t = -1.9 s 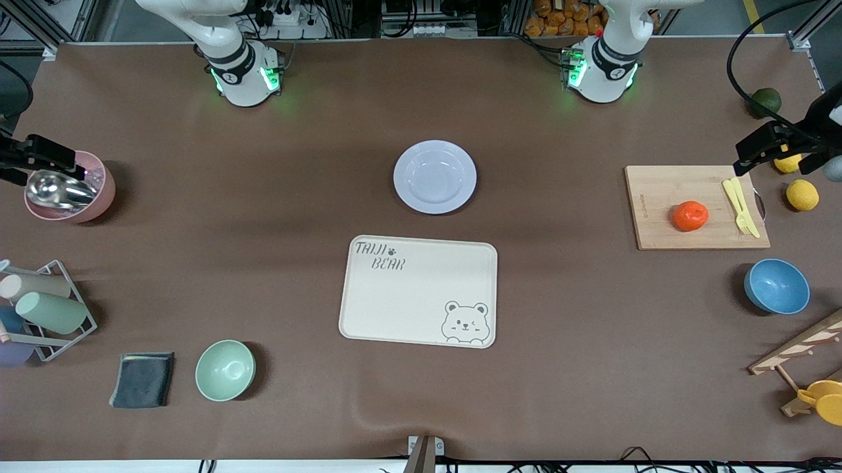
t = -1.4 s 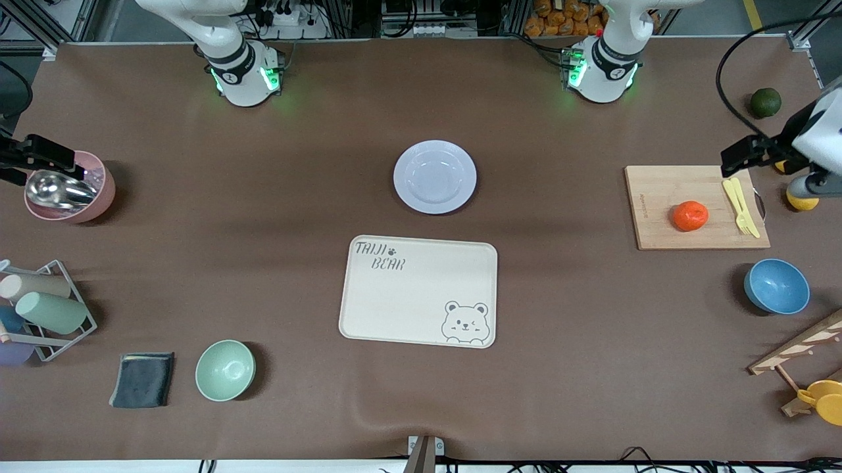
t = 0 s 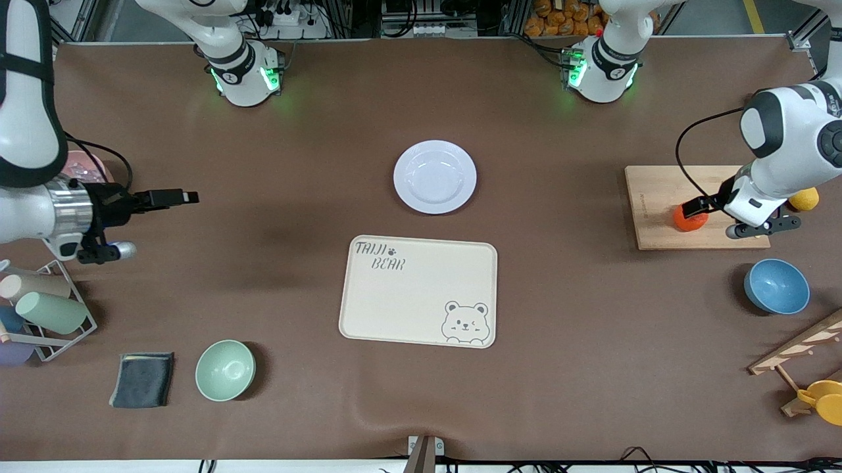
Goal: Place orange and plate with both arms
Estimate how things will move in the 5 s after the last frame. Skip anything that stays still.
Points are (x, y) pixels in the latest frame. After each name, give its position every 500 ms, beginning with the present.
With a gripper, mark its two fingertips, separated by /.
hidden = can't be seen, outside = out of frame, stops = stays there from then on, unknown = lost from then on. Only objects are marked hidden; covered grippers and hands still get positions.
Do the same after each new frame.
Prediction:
orange: (689, 215) (689, 215) (689, 215) (689, 215) (689, 215) (640, 213) (580, 209) (535, 206) hidden hidden hidden
robot's left gripper: (687, 215)/(724, 209) (684, 219)/(718, 212) (681, 220)/(714, 212) (679, 221)/(711, 213) (679, 221)/(703, 215) (665, 230)/(693, 228) (594, 225)/(623, 223) (502, 198)/(529, 191) (452, 170)/(478, 163) (431, 163)/(454, 154) (426, 173)/(448, 163)
robot's right gripper: (170, 203)/(198, 197) (205, 210)/(227, 208) (225, 216)/(245, 212) (243, 224)/(260, 219) (250, 227)/(268, 223) (262, 229)/(279, 224) (282, 227)/(297, 222) (290, 222)/(305, 218) (312, 215)/(324, 209) (332, 210)/(345, 203) (348, 207)/(361, 201)

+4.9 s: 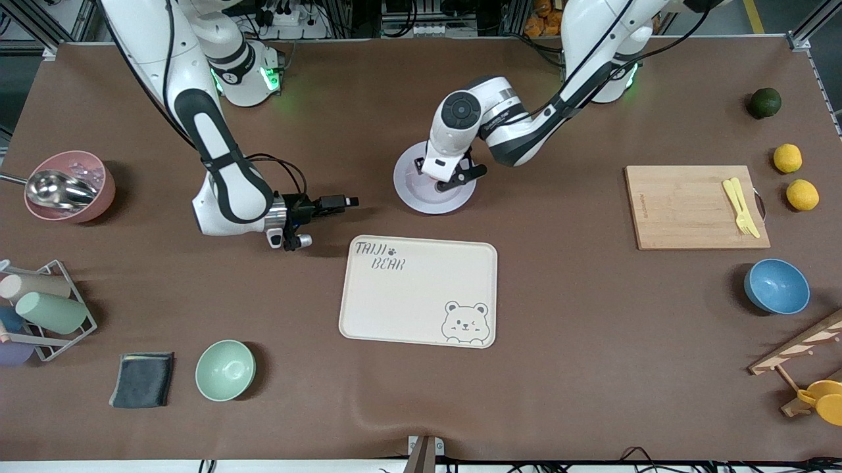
orange: hidden hidden hidden (433, 173) (433, 173) (433, 173) (433, 173) (435, 173) (441, 181) (444, 193) (438, 204)
white plate: (434, 176) (434, 176) (434, 176) (434, 176) (434, 176) (434, 176) (434, 176) (436, 176) (443, 176) (446, 181) (442, 192)
robot's left gripper: (427, 171)/(449, 161) (422, 179)/(444, 168) (424, 189)/(453, 174) (456, 192)/(492, 176) (566, 225)/(608, 210) (623, 229)/(669, 216) (647, 229)/(695, 216) (674, 214)/(727, 202) (730, 199)/(788, 192) (739, 192)/(797, 187) (736, 191)/(795, 186)
robot's right gripper: (346, 207)/(359, 202) (349, 206)/(363, 200) (349, 205)/(363, 199) (373, 199)/(387, 193) (391, 190)/(404, 184) (395, 187)/(406, 183) (401, 184)/(411, 180) (406, 183)/(411, 181) (416, 181)/(418, 181) (425, 181)/(426, 180) (421, 188)/(422, 188)

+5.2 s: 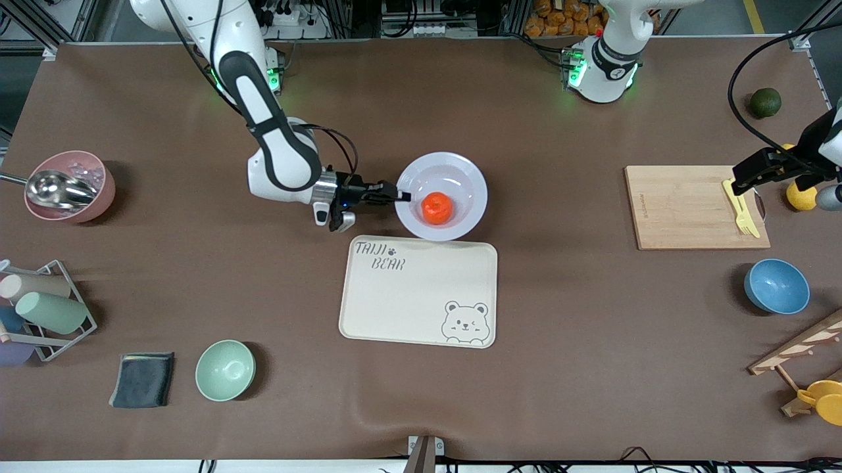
orange: (437, 208) (425, 238) (422, 262) (422, 275) (420, 282) (418, 288) stops
white plate: (441, 196) (431, 227) (429, 251) (429, 264) (428, 271) (426, 277) stops
robot's left gripper: (737, 191)/(796, 186) (739, 189)/(797, 184) (742, 188)/(802, 184) (743, 187)/(803, 183) (743, 187)/(803, 183) (743, 187)/(803, 183) (743, 184)/(803, 180) (740, 172)/(800, 168) stops
robot's right gripper: (412, 198)/(413, 198) (399, 224)/(401, 223) (403, 248)/(404, 247) (402, 260)/(403, 259) (401, 267)/(402, 267) (398, 271)/(399, 271) (397, 271)/(401, 272) (396, 271)/(401, 272) (389, 271)/(396, 273) (386, 270)/(394, 273) (365, 268)/(377, 272)

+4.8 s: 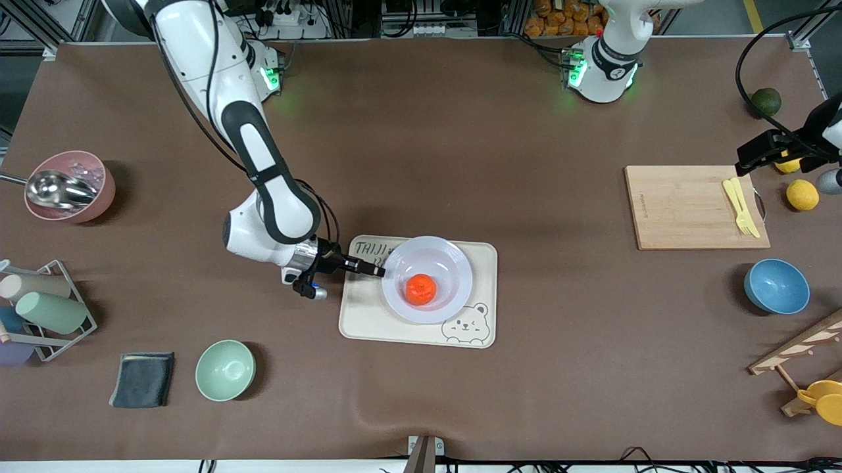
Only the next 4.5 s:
robot's left gripper: (740, 171)/(800, 167) (743, 170)/(803, 166) (741, 170)/(801, 166) (740, 169)/(800, 166) (742, 168)/(803, 165) (752, 156)/(815, 152) (751, 156)/(814, 152) (750, 156)/(814, 152) (750, 156)/(814, 153) (739, 155)/(802, 154)
robot's right gripper: (375, 271)/(385, 274) (345, 267)/(359, 271) (283, 261)/(304, 266) (234, 258)/(259, 262) (160, 258)/(190, 260) (81, 244)/(122, 243) (39, 193)/(87, 187) (41, 180)/(94, 175) (34, 183)/(89, 179) (38, 186)/(92, 183)

